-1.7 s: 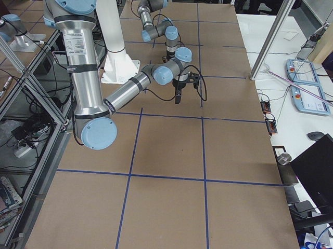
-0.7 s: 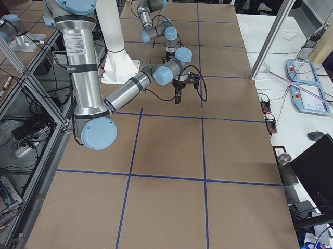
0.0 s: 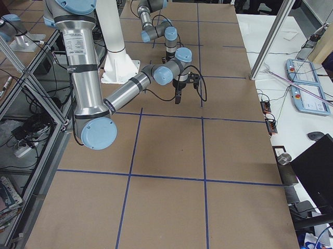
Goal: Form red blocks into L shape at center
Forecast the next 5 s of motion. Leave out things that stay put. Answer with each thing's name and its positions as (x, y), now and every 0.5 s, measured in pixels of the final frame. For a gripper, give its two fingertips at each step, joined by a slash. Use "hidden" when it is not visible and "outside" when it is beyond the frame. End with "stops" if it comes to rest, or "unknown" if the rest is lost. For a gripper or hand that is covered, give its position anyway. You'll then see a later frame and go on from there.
robot's left gripper: (167, 67)/(173, 67) (167, 67)/(174, 67) (167, 67)/(174, 67) (165, 66)/(176, 66) (164, 62)/(175, 63) (166, 50)/(177, 53) (174, 31)/(183, 35) (180, 23)/(188, 27) (184, 18)/(190, 24) (186, 14)/(190, 20) (188, 6)/(190, 12)
robot's right gripper: (177, 92)/(177, 103) (177, 92)/(177, 103) (177, 92)/(177, 103) (177, 92)/(177, 103) (177, 91)/(177, 103) (178, 92)/(177, 103) (186, 95)/(184, 108) (191, 100)/(190, 113) (194, 108)/(194, 122) (196, 112)/(195, 126) (196, 121)/(195, 137)

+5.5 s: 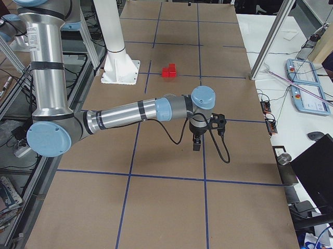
robot's left gripper: outside/(188, 5) outside outside outside outside outside outside stops
robot's right gripper: (196, 132)/(195, 148) (195, 136)/(194, 152) (193, 135)/(192, 152) (191, 132)/(190, 149) (190, 133)/(189, 150) (188, 138)/(186, 155) (186, 138)/(184, 155) (181, 142)/(178, 159) (173, 149)/(171, 166) stops

